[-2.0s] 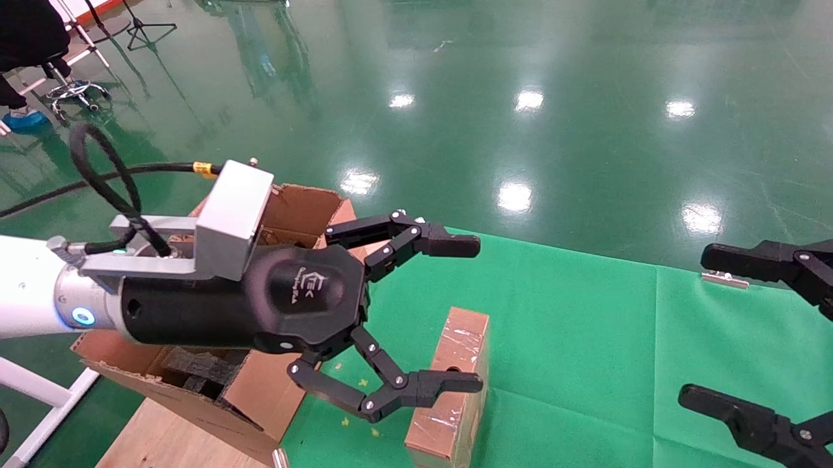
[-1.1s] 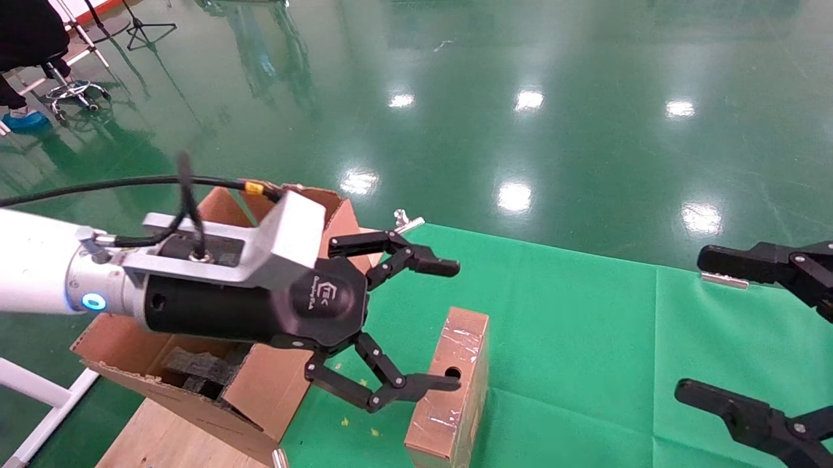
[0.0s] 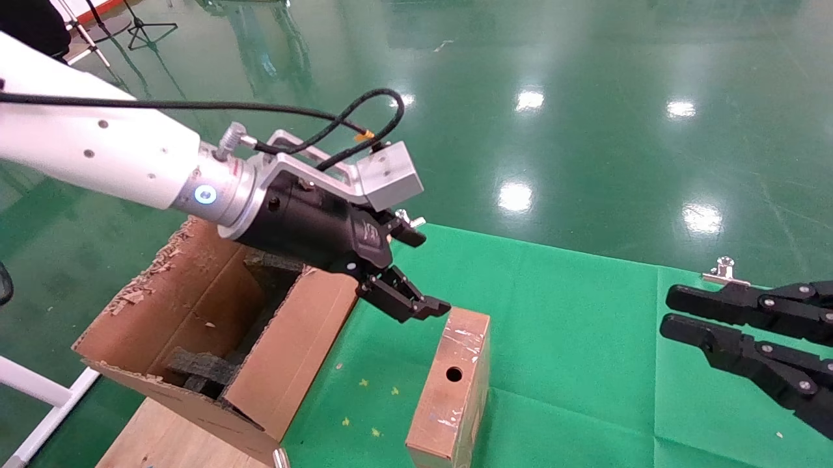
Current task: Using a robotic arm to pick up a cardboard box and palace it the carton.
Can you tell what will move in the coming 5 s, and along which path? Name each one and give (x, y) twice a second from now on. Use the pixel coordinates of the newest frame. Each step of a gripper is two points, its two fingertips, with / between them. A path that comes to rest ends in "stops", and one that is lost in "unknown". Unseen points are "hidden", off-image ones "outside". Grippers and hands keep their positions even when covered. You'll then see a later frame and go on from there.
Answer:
small taped cardboard box: (450, 393) (450, 393) (450, 393) (450, 393) (450, 393) (450, 393) (456, 395) (457, 400) (322, 236) (224, 211) (191, 250)
robot's left gripper: (441, 308)/(426, 252) (461, 307)/(428, 265) (496, 357)/(447, 321) (499, 405)/(449, 363) (505, 400)/(456, 358) (502, 398)/(455, 356) (498, 396)/(459, 362) (473, 359)/(453, 342) (349, 198)/(336, 191) (210, 180)/(198, 175) (190, 225)/(180, 219)
robot's right gripper: (795, 369)/(801, 332) (794, 354)/(796, 344) (794, 352)/(796, 346) (794, 352)/(796, 346) (795, 352)/(796, 346) (795, 357)/(797, 341) (799, 381)/(807, 322) (819, 420)/(832, 303) outside stops

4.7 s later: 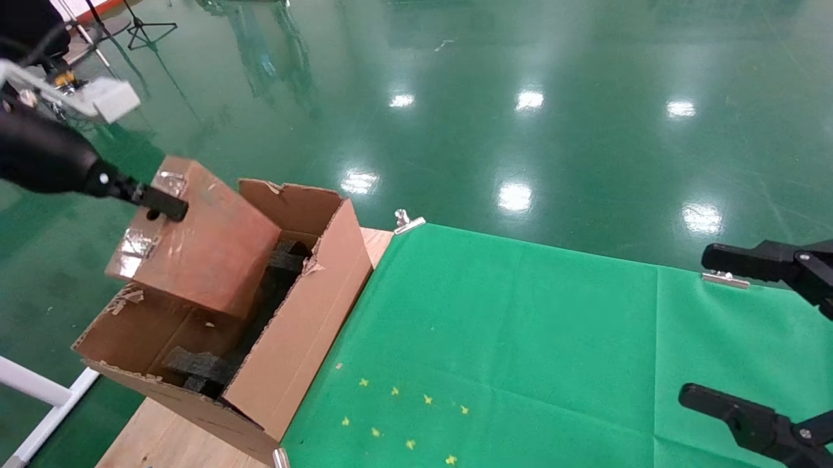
small taped cardboard box: (195, 238) (188, 258) (181, 279) (192, 301) (202, 311) (215, 316) (235, 324) stops
robot's left gripper: (200, 208)/(189, 202) (183, 234)/(172, 228) (178, 262)/(167, 256) (199, 286)/(189, 281) (210, 305)/(201, 301) (208, 300)/(193, 295) (223, 243)/(195, 232) (251, 223)/(219, 209) (316, 244)/(289, 225) (400, 273)/(381, 242) (456, 296)/(442, 246)

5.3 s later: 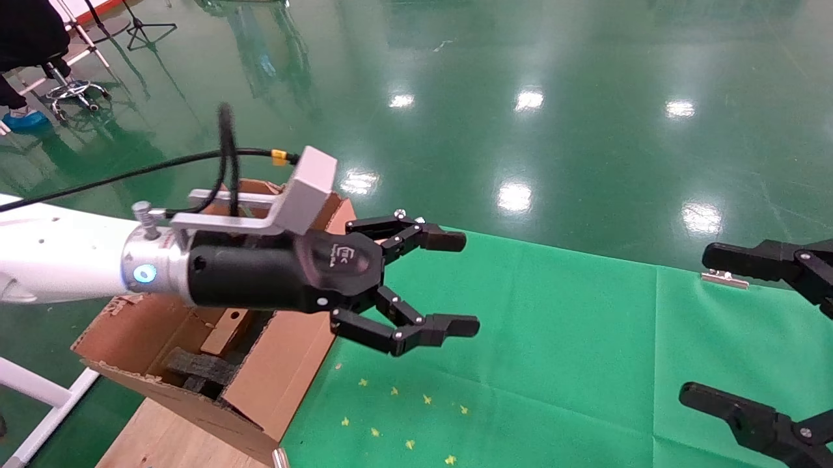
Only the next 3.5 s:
robot's left gripper: (473, 316)/(464, 246) (475, 370)/(475, 257) stops

